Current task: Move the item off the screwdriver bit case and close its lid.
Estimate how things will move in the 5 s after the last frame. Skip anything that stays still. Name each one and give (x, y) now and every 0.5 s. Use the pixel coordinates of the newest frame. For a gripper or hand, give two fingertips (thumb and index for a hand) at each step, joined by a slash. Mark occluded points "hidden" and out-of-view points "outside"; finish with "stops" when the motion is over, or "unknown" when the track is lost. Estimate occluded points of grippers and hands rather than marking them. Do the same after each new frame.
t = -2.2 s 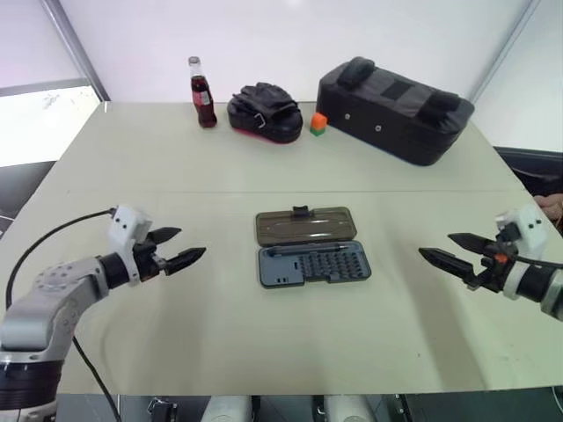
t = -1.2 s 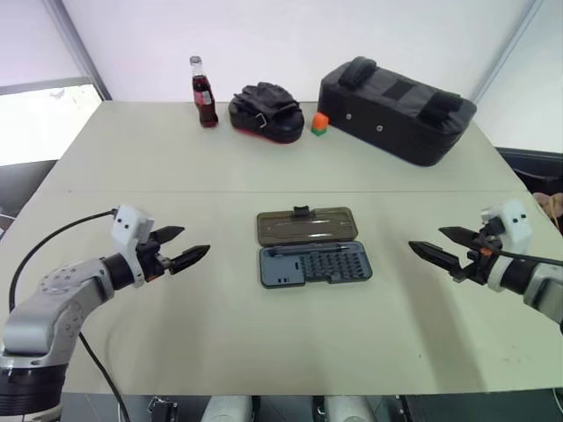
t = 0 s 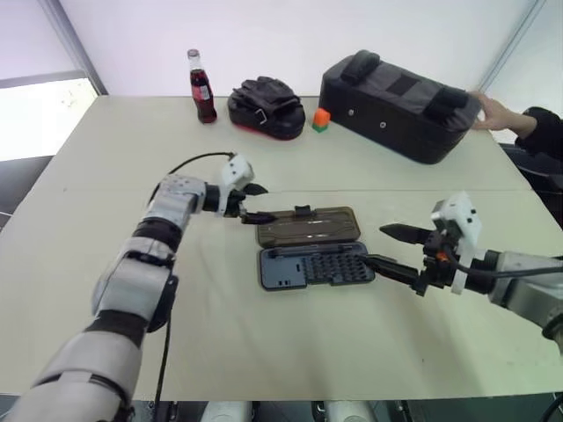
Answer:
screwdriver bit case with translucent lid: (314, 248) (314, 248) (315, 247) (305, 272) (295, 296) (294, 291) (294, 299) (295, 295) (296, 290) (297, 288) (301, 288)
black remote control: hidden (479, 107) (498, 103) hidden hidden hidden hidden hidden hidden hidden hidden
left gripper: (277, 218)/(268, 192) (283, 229)/(275, 202) (279, 221)/(277, 213) (276, 232)/(277, 228) (274, 245)/(274, 240) (271, 244)/(271, 239) (269, 250)/(269, 246) (269, 248)/(269, 244) (267, 245)/(266, 235) (262, 223)/(252, 196) (263, 211)/(253, 193)
right gripper: (356, 256)/(379, 229) (353, 258)/(381, 234) (356, 254)/(387, 231) (358, 251)/(390, 229) (360, 247)/(391, 227) (358, 245)/(389, 225) (355, 244)/(384, 224) (355, 244)/(384, 225) (354, 243)/(382, 222) (357, 237)/(385, 216) (357, 231)/(384, 209)
human hand: (472, 126)/(469, 93) (484, 117)/(471, 95) (515, 94)/(498, 75) outside outside outside outside outside outside outside outside

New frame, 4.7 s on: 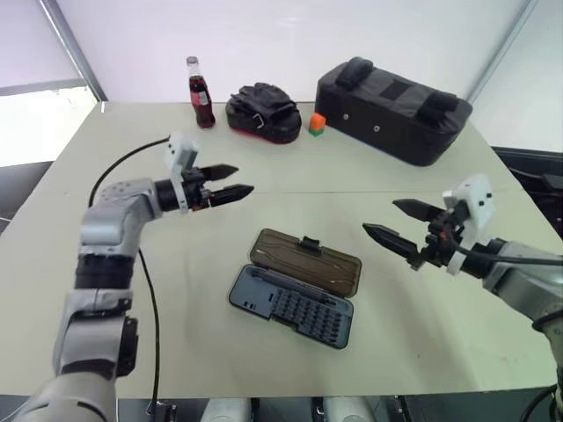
screwdriver bit case with translucent lid: (298, 288) (304, 288) (300, 288) (311, 283) (309, 288) (306, 293) (304, 288) (305, 283) stops
left gripper: (254, 187)/(238, 169) (268, 227)/(263, 209) (278, 244)/(281, 225) (279, 236)/(279, 232) (279, 239)/(279, 235) (276, 242)/(276, 239) (272, 241)/(272, 238) (270, 240)/(270, 237) (269, 244)/(269, 222) (265, 249)/(265, 235) (265, 279)/(265, 275)
right gripper: (362, 225)/(392, 202) (353, 236)/(379, 213) (352, 240)/(382, 216) (345, 254)/(376, 223) (350, 254)/(380, 228) (347, 249)/(376, 224) (346, 248)/(374, 223) (344, 246)/(373, 221) (343, 245)/(371, 221) (354, 241)/(382, 217) (360, 228)/(388, 203)
human hand: outside outside outside outside outside outside outside outside (524, 172)/(512, 166) (510, 135)/(495, 124) (473, 107)/(462, 92)

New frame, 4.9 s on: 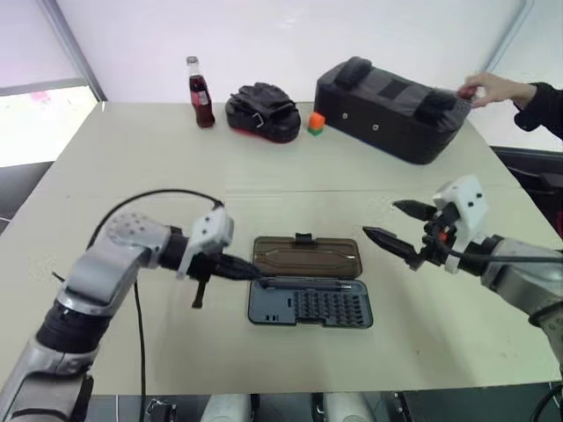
screwdriver bit case with translucent lid: (309, 282) (309, 282) (309, 282) (309, 282) (305, 284) (304, 280) (304, 276) (305, 275) (305, 272) stops
left gripper: (264, 277)/(264, 273) (271, 289)/(271, 285) (277, 298)/(277, 295) (278, 300)/(278, 297) (278, 308)/(278, 304) (278, 311)/(278, 307) (279, 311)/(279, 307) (280, 307)/(280, 304) (283, 304)/(283, 300) (250, 233)/(249, 229) (262, 231)/(261, 228)
right gripper: (362, 228)/(392, 203) (350, 231)/(372, 204) (339, 239)/(351, 209) (329, 254)/(335, 224) (327, 249)/(328, 237) (327, 241)/(326, 234) (330, 234)/(328, 229) (334, 232)/(332, 228) (335, 230)/(333, 226) stops
human hand: (471, 105)/(459, 90) (484, 115)/(473, 102) (517, 166)/(507, 155) (545, 218)/(538, 208) (546, 223)/(538, 213) (537, 212)/(529, 203) (530, 201)/(521, 193) (531, 199)/(522, 191) (534, 196)/(525, 190) (540, 198)/(531, 193) (544, 200)/(535, 193)

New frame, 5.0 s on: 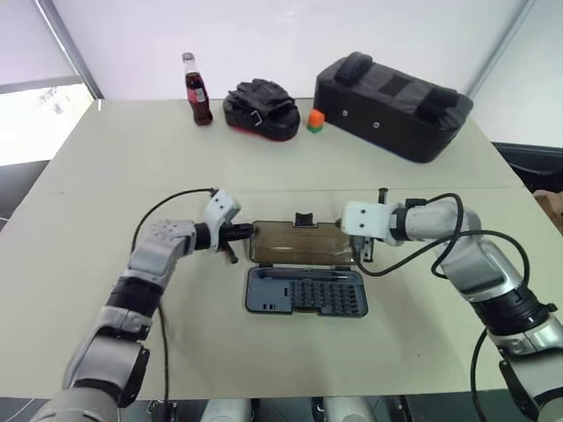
screwdriver bit case with translucent lid: (306, 268) (305, 267) (306, 269) (309, 281) (310, 287) (310, 291) (310, 291) (300, 289) (294, 287) stops
left gripper: (262, 231)/(261, 228) (274, 236)/(273, 233) (275, 235)/(274, 231) (281, 246)/(280, 242) (293, 237)/(293, 234) (304, 238)/(304, 234) (306, 266)/(308, 263) (303, 267)/(305, 264) (299, 267)/(301, 263) (295, 267)/(297, 263) (306, 247)/(307, 243)
right gripper: (337, 227)/(335, 222) (325, 236)/(338, 215) (333, 232)/(345, 185) (336, 299)/(340, 281) (323, 304)/(325, 295) (310, 306)/(312, 302) (308, 324)/(310, 319) (299, 318)/(301, 313) (290, 314)/(292, 310) (290, 311)/(292, 307) (301, 312)/(303, 308)
human hand: (544, 200)/(535, 193) (544, 200)/(536, 194) (552, 217)/(547, 205) (552, 215)/(546, 206) (553, 215)/(545, 207) (553, 216)/(545, 207) (552, 214)/(544, 206) (542, 211)/(526, 196) (533, 205)/(516, 194) (535, 209)/(519, 199) (541, 216)/(521, 196)

